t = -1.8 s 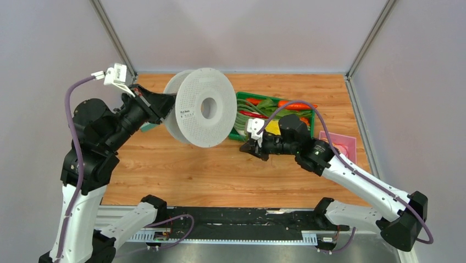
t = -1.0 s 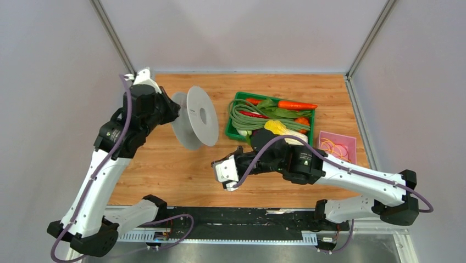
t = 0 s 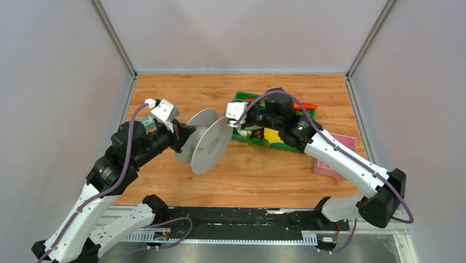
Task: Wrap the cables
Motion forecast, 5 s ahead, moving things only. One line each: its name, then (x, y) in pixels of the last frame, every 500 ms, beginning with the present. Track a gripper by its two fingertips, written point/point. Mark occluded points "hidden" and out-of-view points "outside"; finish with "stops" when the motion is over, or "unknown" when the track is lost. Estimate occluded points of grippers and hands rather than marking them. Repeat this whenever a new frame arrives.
white perforated spool: (205, 140) (202, 123) (199, 107) (194, 108) (204, 130) (207, 138) (210, 144) (213, 144) (217, 134) (218, 123) (210, 127)
robot's left gripper: (196, 128)/(196, 128) (193, 120)/(193, 120) (184, 95)/(184, 95) (175, 95)/(175, 95) (190, 116)/(190, 116) (196, 124)/(196, 124) (202, 132)/(202, 132) (205, 126)/(205, 126) (204, 113)/(204, 113) (202, 103)/(202, 103) (196, 107)/(196, 107)
robot's right gripper: (233, 106)/(233, 106) (246, 132)/(246, 131) (242, 147)/(242, 146) (221, 166)/(221, 166) (209, 131)/(209, 131) (215, 112)/(215, 112) (242, 119)/(242, 119) (249, 141)/(249, 141) (244, 143)/(244, 143) (243, 142)/(243, 139) (258, 148)/(266, 128)

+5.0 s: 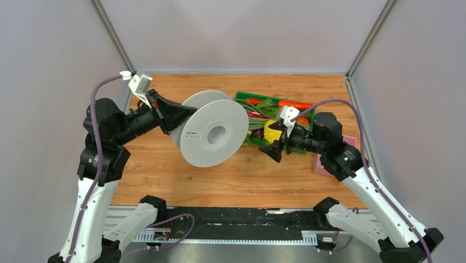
white perforated spool: (210, 128) (217, 132) (218, 135) (218, 127) (216, 107) (204, 94) (197, 95) (200, 99) (203, 101) (202, 93) (199, 78)
robot's left gripper: (196, 107)/(196, 107) (205, 110)/(205, 110) (206, 112)/(206, 112) (206, 111)/(206, 111) (195, 91)/(195, 91) (180, 88)/(180, 88) (175, 93)/(175, 93) (179, 95)/(179, 95) (183, 100)/(183, 100) (185, 96)/(185, 96) (184, 80)/(184, 80)
robot's right gripper: (258, 149)/(268, 128) (263, 148)/(271, 124) (258, 143)/(260, 129) (258, 138)/(258, 136) (251, 132)/(251, 132) (213, 120)/(213, 120) (206, 109)/(206, 109) (204, 113)/(204, 113) (206, 119)/(206, 119) (209, 113)/(209, 113) (206, 89)/(206, 89)

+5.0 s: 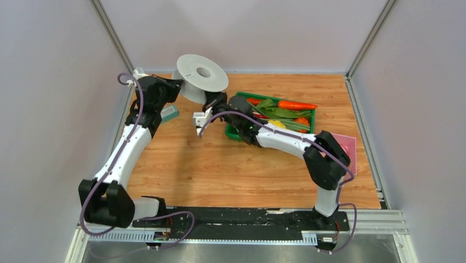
white perforated spool: (199, 78) (203, 75) (209, 74) (207, 74) (206, 75) (205, 77) (206, 77) stops
robot's left gripper: (184, 81)/(184, 81) (194, 80)/(194, 80) (200, 79)/(200, 79) (200, 89)/(202, 83) (195, 88)/(198, 82) (194, 90)/(197, 84) (193, 93)/(196, 87) (191, 101)/(195, 94) (187, 95)/(193, 87) (177, 91)/(187, 83) (163, 100)/(179, 101)
robot's right gripper: (206, 90)/(206, 90) (210, 82)/(210, 82) (216, 81)/(216, 81) (212, 79)/(212, 79) (211, 80)/(210, 79) (209, 85)/(207, 81) (205, 90)/(202, 83) (202, 88)/(201, 78) (201, 82)/(202, 69) (214, 60)/(220, 43) (283, 66)/(309, 46)

